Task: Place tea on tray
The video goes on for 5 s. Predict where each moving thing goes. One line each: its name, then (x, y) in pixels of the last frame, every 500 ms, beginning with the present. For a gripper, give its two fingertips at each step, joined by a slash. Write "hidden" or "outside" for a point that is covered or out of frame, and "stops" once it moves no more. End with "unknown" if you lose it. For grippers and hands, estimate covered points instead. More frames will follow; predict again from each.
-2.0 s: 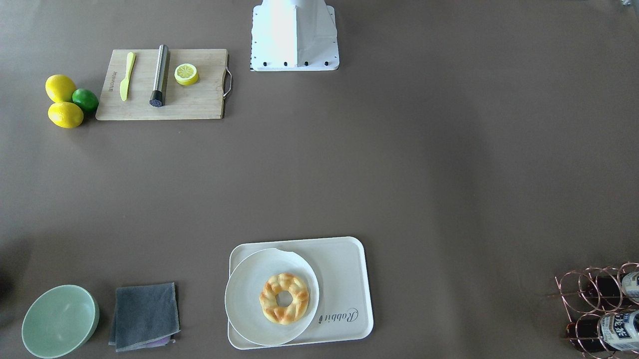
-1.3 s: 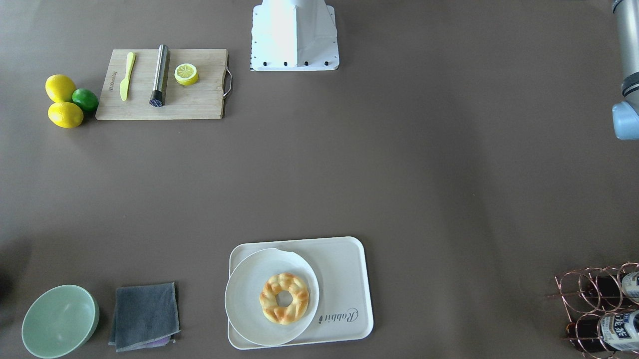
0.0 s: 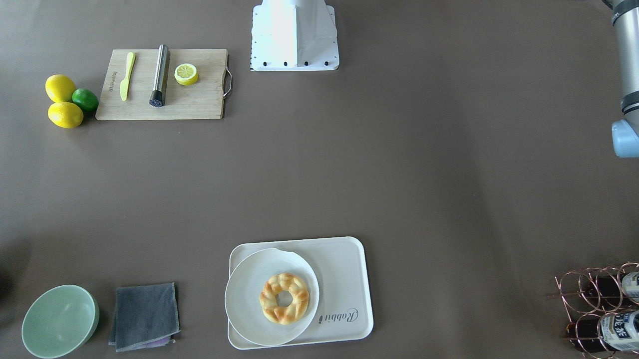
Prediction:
dark tea bottle with white label: (619, 288) (619, 288) (619, 288) (619, 288) (619, 288) (619, 288) (619, 287) (619, 286) (630, 284) (632, 253) (632, 217)

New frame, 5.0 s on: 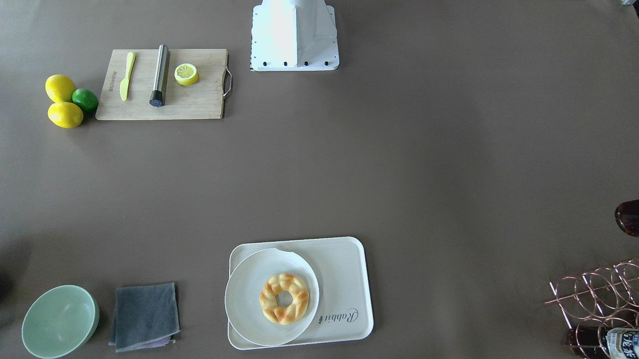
dark tea bottle with white label: (632, 217) (529, 190) (425, 162) (368, 151) (315, 142) (305, 141) (306, 144) (308, 146) stops
robot's left gripper: outside outside/(628, 138) (463, 147)/(445, 134) (360, 143)/(345, 133) (310, 122)/(298, 114) (304, 122)/(292, 114) (307, 126)/(295, 118) (313, 126)/(290, 111) (332, 125)/(295, 100) (459, 156)/(422, 133) (634, 141)/(597, 125)
robot's right gripper: outside outside outside outside outside outside outside (17, 167)/outside (83, 149)/(34, 180) (179, 123)/(138, 156) (270, 105)/(237, 136)

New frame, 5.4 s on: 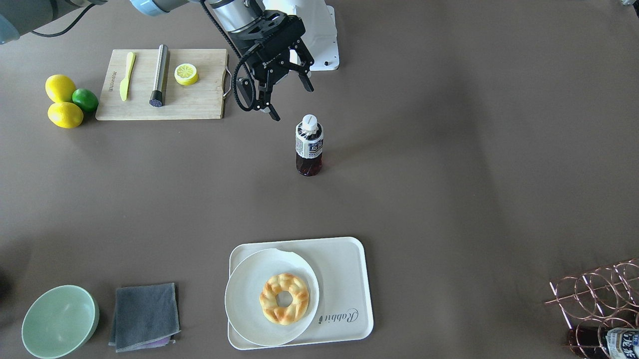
dark tea bottle with white label: (310, 148) (310, 148) (310, 148) (310, 148) (310, 148) (310, 148) (310, 148) (310, 148) (310, 150) (311, 153) (323, 174)
robot's right gripper: (309, 92)/(278, 119) (321, 92)/(290, 115) (323, 100)/(290, 121) (328, 107)/(296, 126) (326, 113)/(300, 128) (322, 119)/(298, 132) (321, 124)/(299, 136) (324, 123)/(305, 133) (322, 125)/(308, 133) (324, 128)/(311, 135) (331, 148)/(317, 156)

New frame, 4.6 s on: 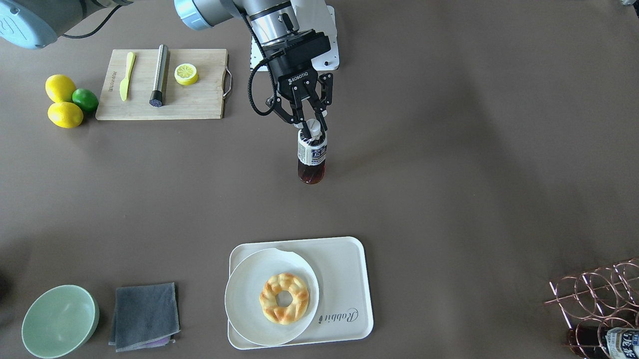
dark tea bottle with white label: (312, 154) (326, 180) (340, 207) (353, 232) (353, 249) (353, 265) (353, 277) (350, 274) stops
robot's right gripper: (324, 131)/(311, 138) (334, 153)/(319, 160) (357, 177)/(342, 184) (376, 223)/(360, 230) (379, 264)/(362, 271) (377, 272)/(361, 280) (377, 273)/(358, 281) (392, 260)/(348, 281) (363, 246)/(313, 270) (210, 231)/(157, 246) (32, 184)/outside

